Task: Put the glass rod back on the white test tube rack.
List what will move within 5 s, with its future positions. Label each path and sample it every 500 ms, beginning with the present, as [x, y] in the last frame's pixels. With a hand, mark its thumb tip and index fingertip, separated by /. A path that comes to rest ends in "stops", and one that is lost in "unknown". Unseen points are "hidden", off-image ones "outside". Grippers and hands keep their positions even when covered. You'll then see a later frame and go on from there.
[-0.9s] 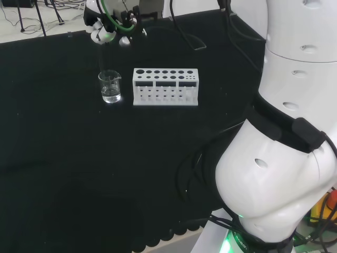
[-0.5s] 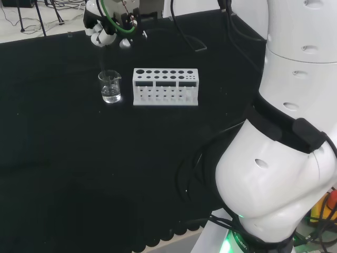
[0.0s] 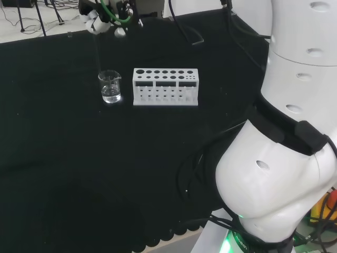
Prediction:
clear glass rod: [97, 54] [110, 36] [136, 33] [163, 31] [180, 36] [184, 43] [184, 48] [184, 54] [184, 59] [185, 60] [183, 61]
five-fingered robot hand: [95, 32]/[91, 25] [109, 12]/[105, 6] [137, 10]/[132, 4] [164, 8]/[160, 3] [183, 15]/[180, 8] [188, 21]/[184, 15] [188, 27]/[184, 21] [188, 33]/[184, 26] [188, 38]/[184, 31] [189, 39]/[185, 33] [186, 40]/[182, 34]

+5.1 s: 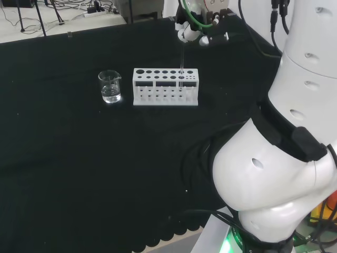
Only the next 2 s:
five-fingered robot hand: [185, 41]/[181, 34] [186, 43]/[183, 37] [186, 47]/[182, 40] [190, 49]/[185, 33] [192, 48]/[185, 30]

